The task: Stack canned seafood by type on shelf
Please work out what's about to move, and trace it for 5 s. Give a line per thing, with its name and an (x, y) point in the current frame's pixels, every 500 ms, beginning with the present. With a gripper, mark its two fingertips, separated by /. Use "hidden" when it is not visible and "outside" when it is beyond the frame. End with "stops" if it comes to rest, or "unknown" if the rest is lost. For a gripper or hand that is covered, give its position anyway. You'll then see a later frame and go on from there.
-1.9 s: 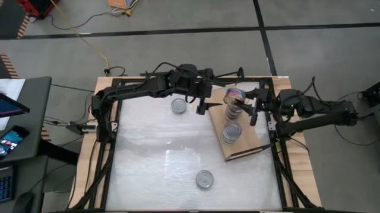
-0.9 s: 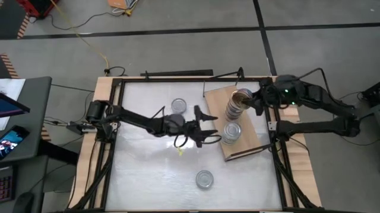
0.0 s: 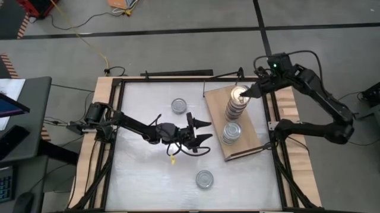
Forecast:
robot's left gripper: (211, 124)/(213, 134) (211, 124)/(213, 134) (211, 123)/(213, 133) (212, 122)/(213, 132) (212, 122)/(213, 132) (200, 122)/(200, 133) (182, 118)/(182, 129) (179, 119)/(180, 130) (180, 128)/(179, 139) (183, 131)/(182, 142) (176, 127)/(176, 139)
robot's right gripper: (239, 95)/(242, 94) (239, 94)/(243, 93) (239, 96)/(244, 95) (242, 96)/(249, 95) (244, 94)/(251, 93) (257, 103)/(262, 98) (250, 123)/(250, 116) (237, 146)/(233, 133) (218, 161)/(216, 146) (207, 170)/(206, 156) (201, 175)/(199, 163)

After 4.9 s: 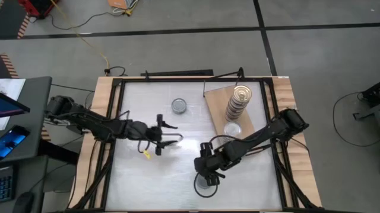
silver can with green label: (204, 179) (204, 179) (204, 179) (203, 178) (202, 169) (201, 164) (200, 164) (199, 163) hidden hidden hidden
robot's left gripper: (179, 129)/(178, 141) (171, 124)/(171, 135) stops
robot's right gripper: (202, 174)/(200, 161) (201, 175)/(199, 165) (201, 171)/(201, 167) (202, 173)/(202, 170) (203, 168)/(202, 165) (205, 154)/(205, 151) (203, 157)/(203, 151) (200, 169)/(203, 155) (196, 169)/(199, 155) (199, 168)/(201, 158) (204, 163)/(204, 157)

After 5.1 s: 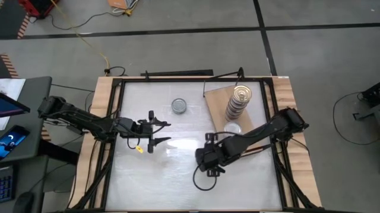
silver can with green label: hidden (220, 140) (221, 137) (230, 131) (233, 127) stops
robot's left gripper: (171, 125)/(171, 137) (171, 125)/(171, 137) (171, 125)/(171, 137) (171, 125)/(171, 137) (171, 125)/(171, 137) (171, 125)/(171, 137) (171, 125)/(171, 137) (171, 125)/(172, 136) (173, 110)/(175, 120) (178, 103)/(178, 112) (175, 110)/(175, 111)
robot's right gripper: (205, 160)/(205, 153) (223, 144)/(222, 137) (224, 140)/(223, 134) (232, 134)/(232, 128) (236, 130)/(237, 124) (236, 139)/(238, 126) (236, 138)/(238, 125) (234, 136)/(237, 122) (238, 129)/(243, 115) (241, 119)/(249, 105) (240, 120)/(248, 107)

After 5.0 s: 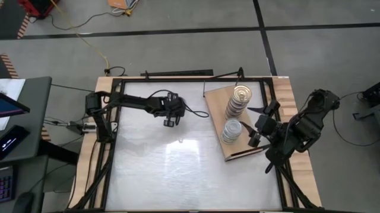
silver can with green label: (179, 106) hidden hidden (163, 109) (175, 105) (193, 99) (210, 94) (217, 102) (226, 126) (230, 125) (233, 125)
robot's left gripper: (175, 110)/(175, 111) (169, 121)/(169, 121) (171, 113)/(171, 118) (163, 102)/(164, 113) (165, 108)/(166, 112) (184, 99)/(184, 104) (208, 81)/(208, 86) (214, 98)/(213, 103) (226, 120)/(225, 125) (230, 118)/(230, 123) (230, 119)/(229, 124)
robot's right gripper: (240, 120)/(248, 107) (240, 121)/(248, 107) (239, 121)/(247, 108) (239, 121)/(247, 107) (239, 121)/(247, 107) (243, 127)/(249, 112) (251, 114)/(258, 101) (253, 112)/(259, 99) (252, 122)/(257, 107) (239, 146)/(242, 132) (239, 141)/(245, 126)

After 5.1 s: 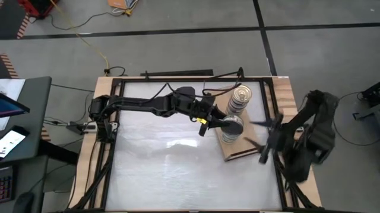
robot's left gripper: (230, 119)/(229, 123) (231, 118)/(230, 124) (232, 119)/(230, 125) (232, 120)/(230, 127) (226, 108)/(224, 123) (213, 127)/(212, 138) (199, 133)/(200, 142) (197, 136)/(197, 146) (198, 130)/(198, 140) stops
robot's right gripper: (243, 136)/(249, 121) (243, 131)/(248, 117) (240, 132)/(245, 118) (238, 128)/(240, 120) (241, 131)/(242, 124) (243, 130)/(245, 124) (236, 129)/(239, 125) (236, 126)/(239, 123) (238, 127)/(240, 124) stops

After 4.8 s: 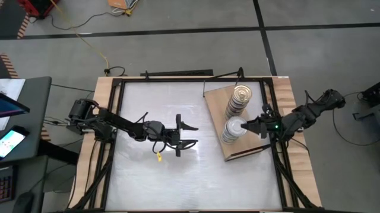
robot's left gripper: (198, 130)/(198, 140) (198, 130)/(198, 140) (198, 130)/(198, 140) (198, 130)/(198, 140) (198, 130)/(198, 140) (198, 130)/(198, 140) (198, 130)/(198, 140) (198, 130)/(198, 140) (194, 131)/(193, 141) (175, 123)/(175, 133) (174, 124)/(174, 134)
robot's right gripper: (242, 125)/(242, 124) (239, 125)/(240, 123) (238, 125)/(239, 124) (240, 126)/(242, 124) (241, 124)/(244, 123) (237, 121)/(241, 121) (235, 119)/(238, 120) (238, 117)/(241, 117) (248, 119)/(250, 116) (250, 113)/(251, 104) (256, 114)/(255, 107)

